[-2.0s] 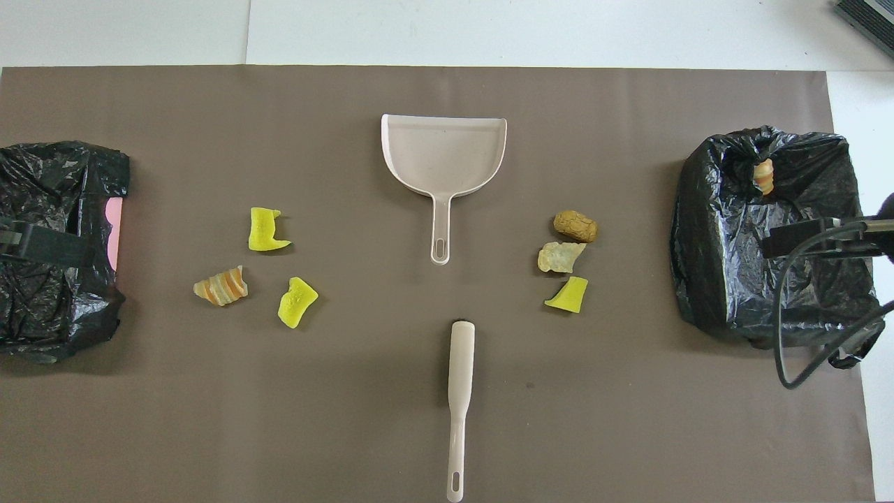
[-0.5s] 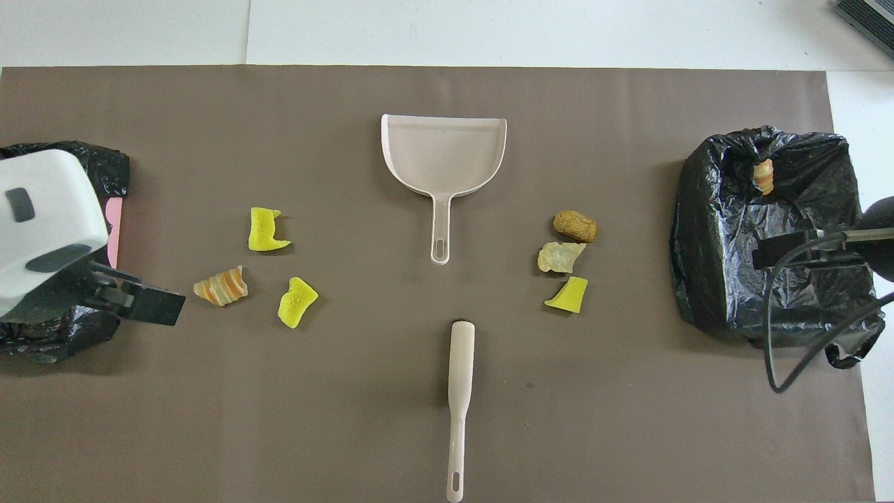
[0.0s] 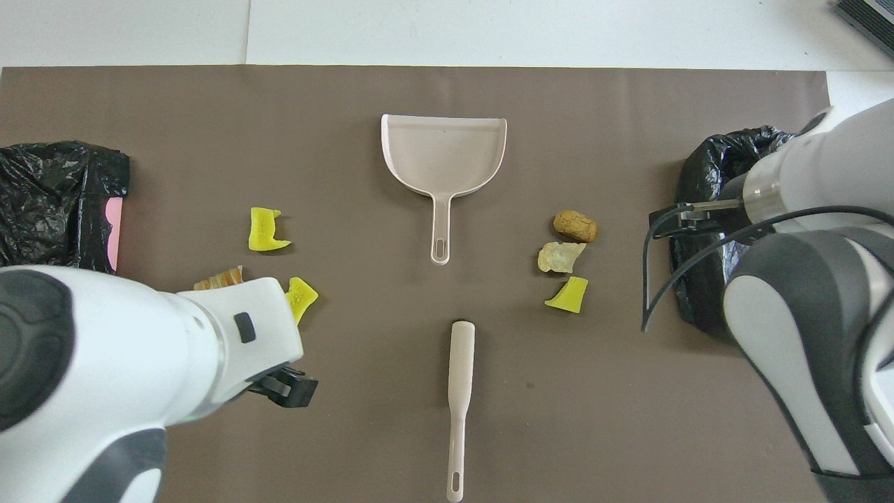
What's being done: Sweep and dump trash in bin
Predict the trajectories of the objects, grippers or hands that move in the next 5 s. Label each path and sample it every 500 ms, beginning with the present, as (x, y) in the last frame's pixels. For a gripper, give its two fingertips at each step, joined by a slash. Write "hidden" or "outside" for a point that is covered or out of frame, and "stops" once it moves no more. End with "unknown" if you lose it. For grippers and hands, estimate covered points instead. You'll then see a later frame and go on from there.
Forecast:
beige dustpan: (443, 165) (443, 165) (443, 165) (443, 165) (443, 165) (450, 162) (460, 140) (478, 173) (467, 236) (436, 270) (420, 276)
beige hand brush: (460, 405) (460, 405) (460, 405) (460, 405) (460, 405) (456, 403) (413, 388) (298, 343) (186, 294) (149, 304) (174, 337)
robot's left gripper: (293, 376)/(222, 345) (409, 433)/(345, 409) (488, 464)/(431, 452) (485, 458)/(431, 451) (473, 455)/(442, 451) (461, 455)/(446, 453) (422, 445)/(406, 443) (301, 399)/(282, 400) (190, 340)/(172, 342) (131, 346)/(114, 347) (179, 382)/(162, 386)
robot's right gripper: (721, 227)/(655, 229) (593, 214)/(537, 209) (515, 211)/(463, 204) (463, 214)/(413, 210) (473, 213)/(423, 213) (460, 211)/(443, 211) (491, 188)/(474, 193) (555, 196)/(542, 209) (540, 242)/(534, 259) (490, 266)/(488, 284) (480, 273)/(478, 290)

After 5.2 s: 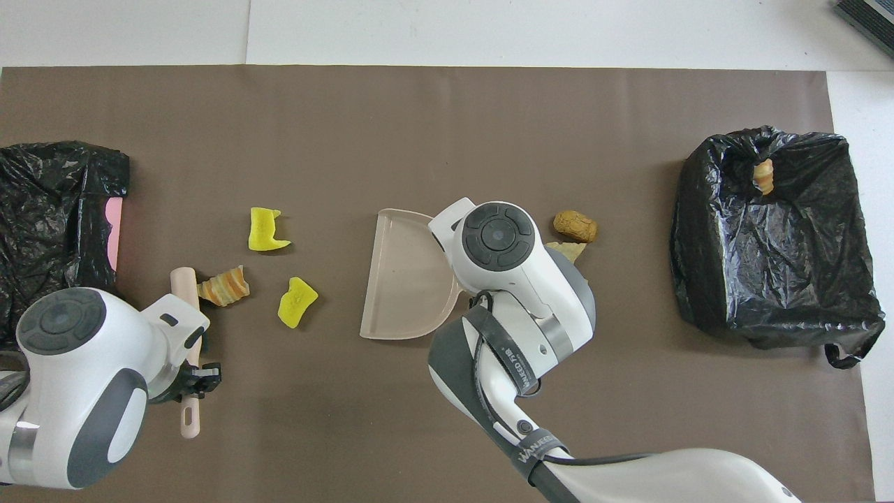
beige dustpan: (418, 277) (418, 277) (418, 277) (418, 277) (418, 277) (415, 275) (415, 275) (415, 275) (416, 274) (438, 259) (545, 210)
beige hand brush: (187, 348) (258, 357) (351, 348) (377, 329) (271, 268) (215, 237) (269, 265) (351, 294) (341, 282) (311, 289) (348, 371)
yellow sponge scrap: (267, 229) (267, 229) (267, 229) (267, 229) (267, 229) (271, 231) (311, 253) (424, 313) (425, 310) (444, 296) (542, 258)
yellow sponge scrap: (296, 302) (300, 300) (386, 271) (429, 271) (432, 271) (432, 271) (433, 271) (439, 272) (440, 268) (462, 254) (571, 212)
striped croissant piece: (225, 286) (277, 277) (328, 251) (330, 250) (330, 250) (330, 250) (344, 256) (407, 281) (390, 274) (412, 258) (512, 209)
robot's left gripper: (200, 391)/(183, 394) (277, 397)/(262, 403) (366, 390)/(352, 392) (381, 378)/(366, 377) (267, 313)/(252, 313) (205, 281)/(190, 280) (263, 308)/(249, 304) (347, 342)/(333, 337) (334, 322)/(320, 320) (308, 337)/(292, 336) (357, 420)/(341, 420)
robot's right gripper: (480, 273)/(478, 290) (481, 274)/(479, 291) (482, 274)/(479, 291) (482, 274)/(480, 291) (482, 274)/(480, 291) (481, 275)/(478, 292) (481, 275)/(478, 292) (481, 275)/(478, 292) (481, 275)/(478, 292) (503, 261)/(499, 278) (627, 225)/(620, 244)

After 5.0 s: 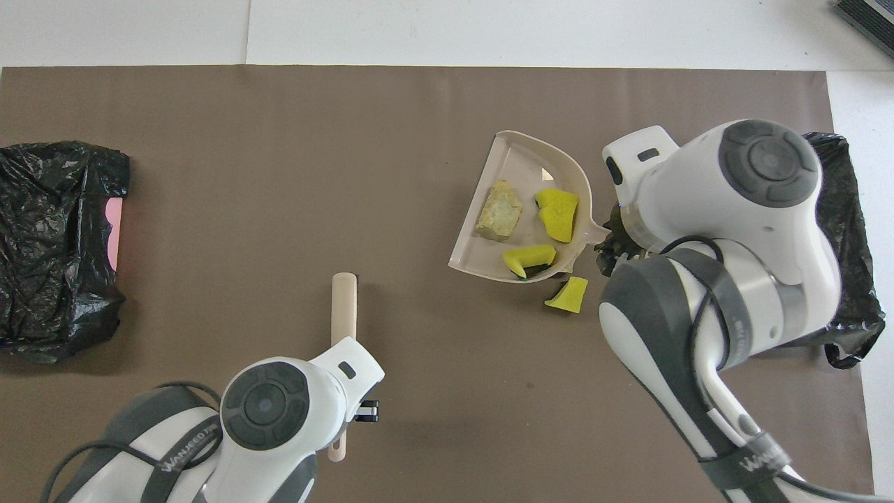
beige dustpan: (531, 212) (678, 204) (793, 219) (832, 236) (834, 239) (835, 231) (842, 231) (845, 242) (836, 255) (747, 256) (623, 247)
beige hand brush: (341, 362) (395, 435) (414, 462) stops
yellow sponge scrap: (529, 260) (668, 255) (788, 268) (835, 279) (842, 277) hidden (792, 267) (797, 283) hidden hidden (799, 286)
yellow sponge scrap: (557, 214) (701, 208) (817, 218) (853, 221) (839, 212) (791, 215) (774, 203) (776, 221) hidden hidden (782, 232)
striped croissant piece: (499, 211) (640, 204) (755, 221) (792, 240) (791, 248) (751, 268) (747, 270) (747, 270) (747, 270) hidden hidden
robot's left gripper: (349, 409)/(333, 409) (412, 492)/(396, 494) outside outside (448, 483)/(393, 485) (387, 363)/(325, 359) (268, 259)/(195, 249) (140, 234)/(52, 221) (104, 234)/(14, 222) (95, 245)/(3, 233) (93, 249)/(1, 237)
robot's right gripper: (612, 228)/(605, 247) (769, 216)/(763, 236) outside outside outside outside outside outside outside (860, 249)/(857, 275) (707, 274)/(692, 292)

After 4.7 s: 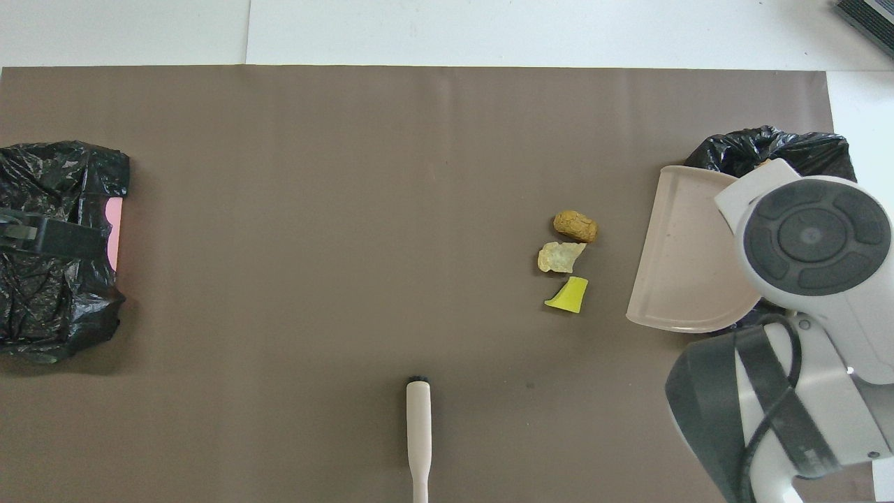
beige dustpan: (708, 254) (583, 243) (474, 215) (435, 194) (416, 191) stops
robot's left gripper: (93, 246)/(1, 234) (93, 249)/(1, 238) (63, 258)/outside (71, 259)/outside (75, 263)/outside (80, 265)/outside (123, 272)/(33, 254) (139, 268)/(50, 248) (308, 255)/(236, 235) (428, 261)/(371, 250) (434, 255)/(382, 248)
robot's right gripper: (809, 258)/(802, 282) (644, 282)/(627, 297) (492, 267)/(473, 271) (428, 239)/(411, 239) (425, 239)/(401, 238) (469, 253)/(412, 252) (484, 345)/(421, 346) (477, 474)/(419, 480) outside outside outside

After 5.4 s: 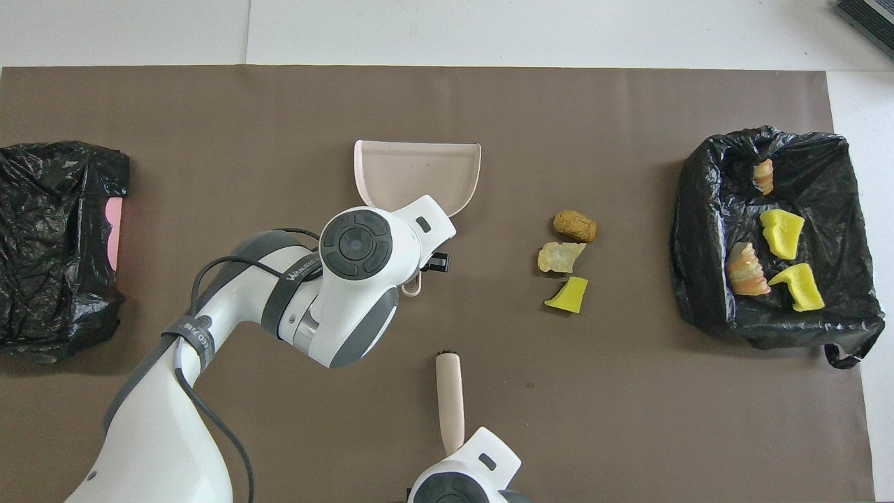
beige dustpan: (416, 191) (423, 189) (418, 206) (413, 245) (419, 278) (428, 300) stops
beige hand brush: (453, 440) (565, 354) (622, 277) (623, 249) (568, 275) (508, 293) (491, 293) (585, 293) (634, 338) (559, 353) (476, 345)
brown nugget: (574, 225) (574, 225) (574, 225) (565, 229) (528, 244) (466, 270) (417, 294) (416, 292) stops
pale bread piece: (560, 257) (560, 257) (560, 257) (558, 260) (531, 277) (492, 299) hidden (483, 314) (483, 310) (483, 310) (433, 299)
small yellow sponge wedge: (568, 295) (568, 295) (568, 295) (568, 295) (568, 295) hidden hidden (568, 295) (568, 295) (533, 300) (456, 288)
robot's left gripper: (434, 259)/(388, 253) (417, 254)/(400, 251) (387, 263)/(371, 254) (350, 290)/(340, 274) (349, 308)/(343, 291) (346, 316)/(346, 298) (346, 316)/(345, 298) (346, 320)/(343, 302) stops
robot's right gripper: (467, 491)/(452, 492) (577, 403)/(561, 404) (668, 301)/(651, 305) (657, 279)/(643, 284) (595, 308)/(582, 313) (516, 340)/(503, 343) (501, 334)/(487, 337) (611, 344)/(594, 346) (658, 387)/(642, 389) (571, 402)/(556, 402) (472, 395)/(459, 392)

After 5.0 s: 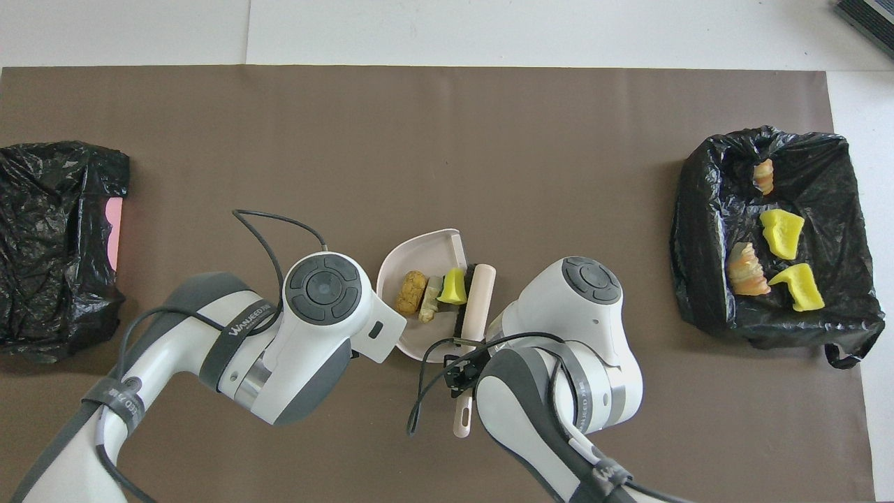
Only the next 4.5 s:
beige dustpan: (423, 299) (423, 299) (423, 299) (423, 299) (423, 299) (423, 299) (423, 299) (423, 299) (406, 292) (301, 260)
beige hand brush: (472, 345) (475, 347) (485, 355) (461, 368) (500, 349) (511, 342) (480, 357) (488, 358) (513, 364) (504, 395)
brown nugget: (409, 293) (401, 293) (402, 292) (402, 292) (402, 292) (401, 292) (400, 293) (399, 293) (383, 286) (277, 255)
pale bread piece: (430, 299) (430, 301) (442, 300) (443, 300) (444, 301) (439, 303) (426, 305) (427, 306) (409, 300) (307, 269)
small yellow sponge wedge: (453, 288) (454, 288) (472, 292) (478, 295) (479, 297) (469, 302) (451, 309) (453, 310) (436, 304) (336, 277)
robot's left gripper: (346, 324)/(343, 307) (346, 324)/(342, 307) (346, 324)/(342, 307) (346, 324)/(342, 307) (346, 324)/(342, 307) (345, 325)/(342, 307) (345, 325)/(341, 308) (345, 325)/(341, 308) (336, 319)/(333, 301) (205, 277)/(204, 258)
robot's right gripper: (469, 395)/(456, 393) (486, 395)/(471, 394) (513, 410)/(497, 411) (472, 427)/(456, 427) (516, 400)/(500, 401) (541, 384)/(527, 388) (505, 403)/(491, 407) (525, 402)/(511, 406) (545, 410)/(529, 414) (517, 453)/(501, 453)

